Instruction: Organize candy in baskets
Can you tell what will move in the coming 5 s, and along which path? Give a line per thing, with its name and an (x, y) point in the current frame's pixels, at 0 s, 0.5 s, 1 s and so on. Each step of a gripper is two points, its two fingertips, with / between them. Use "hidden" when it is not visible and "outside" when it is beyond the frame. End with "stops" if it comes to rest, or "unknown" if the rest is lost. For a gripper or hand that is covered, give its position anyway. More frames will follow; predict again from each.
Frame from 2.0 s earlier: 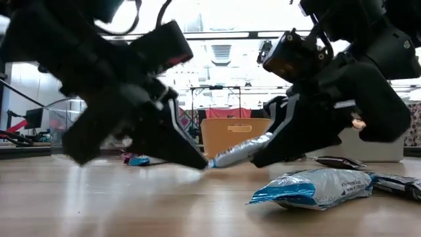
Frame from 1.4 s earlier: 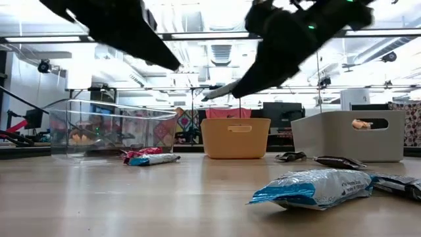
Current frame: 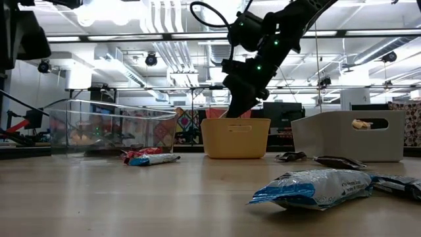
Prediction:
red candy packet: hidden hidden hidden hidden hidden (8, 130) (68, 27) (131, 8) (161, 19) (165, 21) (175, 26)
robot's left gripper: (5, 66)/(3, 64) (10, 75)/outside (14, 77)/outside outside outside outside outside outside outside outside outside
robot's right gripper: (230, 117)/(233, 117) (231, 118)/(233, 117) (227, 117)/(234, 117) (225, 111)/(233, 111) (223, 108)/(231, 108) (221, 94)/(228, 96) (215, 47)/(215, 56) outside/(203, 20) (178, 23)/(182, 43) (161, 18)/(167, 33) (164, 27)/(165, 29)

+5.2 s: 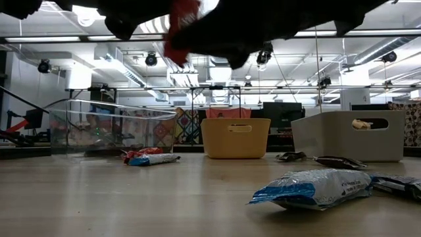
red candy packet: (182, 30) (237, 54) (292, 78) (325, 93) hidden hidden hidden hidden hidden hidden hidden
robot's left gripper: (185, 2)/outside (185, 3)/outside (185, 4)/outside (184, 6)/outside (184, 9)/outside (184, 12)/(185, 0) (184, 13)/(185, 1) (184, 11)/outside outside outside outside
robot's right gripper: (175, 43)/(176, 45) (275, 84)/(275, 84) (326, 95)/(327, 95) (327, 101)/(329, 100) (325, 102)/(332, 99) (334, 76)/(337, 80) outside outside outside outside outside

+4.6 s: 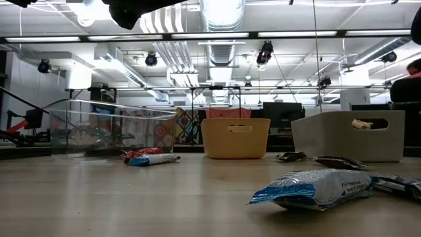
brown Hershey's bar: hidden hidden (285, 7) (231, 2) (220, 1) (220, 2) (217, 2) (180, 18) (130, 45) (108, 84) (111, 134)
robot's left gripper: outside outside outside outside outside outside outside outside (147, 33)/(147, 33) (129, 78)/(129, 78) (128, 82)/(130, 83)
robot's right gripper: outside outside outside outside outside outside outside outside outside/(222, 15) (225, 6)/(224, 23) (226, 7)/(225, 24)

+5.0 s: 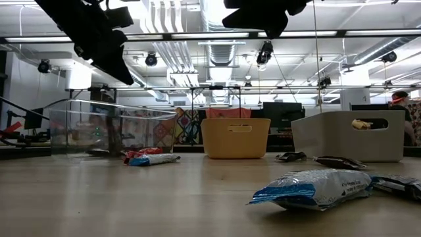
brown Hershey's bar: (111, 134) (94, 151) stops
robot's left gripper: (128, 82)/(130, 83) (136, 75)/(139, 75) (145, 49)/(147, 46) (152, 17)/(153, 11) (155, 5)/outside (173, 7)/(174, 2) (176, 10)/(177, 5) stops
robot's right gripper: (226, 7)/(225, 24) (229, 15)/(229, 32) (233, 24)/(235, 43) (245, 29)/(247, 53) (300, 70)/(305, 91) (375, 100)/(386, 111) outside outside outside outside outside

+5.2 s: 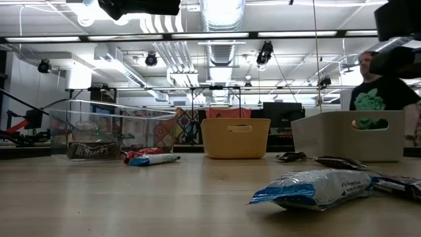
robot's left gripper: (176, 10)/(177, 5) (176, 10)/(177, 5) (181, 13)/(182, 9) (182, 16)/(184, 12) (185, 10)/(187, 5) outside outside (185, 9)/outside (204, 52)/(200, 44) (233, 118)/(230, 124) (225, 148)/(219, 157)
robot's right gripper: outside outside outside outside outside (329, 50)/(329, 50) outside (255, 31)/(255, 31) (257, 37)/(257, 37) stops

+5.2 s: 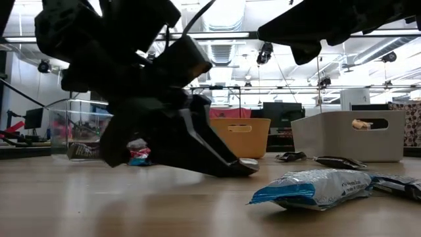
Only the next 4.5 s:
brown and silver candy packet: (230, 167) (249, 161) (224, 92) (153, 71) (110, 107) (100, 145) stops
robot's left gripper: (231, 165)/(226, 177) (233, 172)/(232, 175) (217, 96)/(216, 96) (145, 69)/(146, 69) (108, 98)/(109, 98) (107, 98)/(110, 99) (114, 88)/(118, 88) (133, 52)/(133, 48) (136, 106)/(136, 107) (133, 134)/(131, 144)
robot's right gripper: (258, 36)/(258, 36) (258, 36)/(258, 36) (258, 36)/(258, 36) (258, 36)/(258, 36) (258, 36)/(258, 36) (257, 35)/(257, 35) (253, 38)/(252, 38) (279, 69)/(279, 69) stops

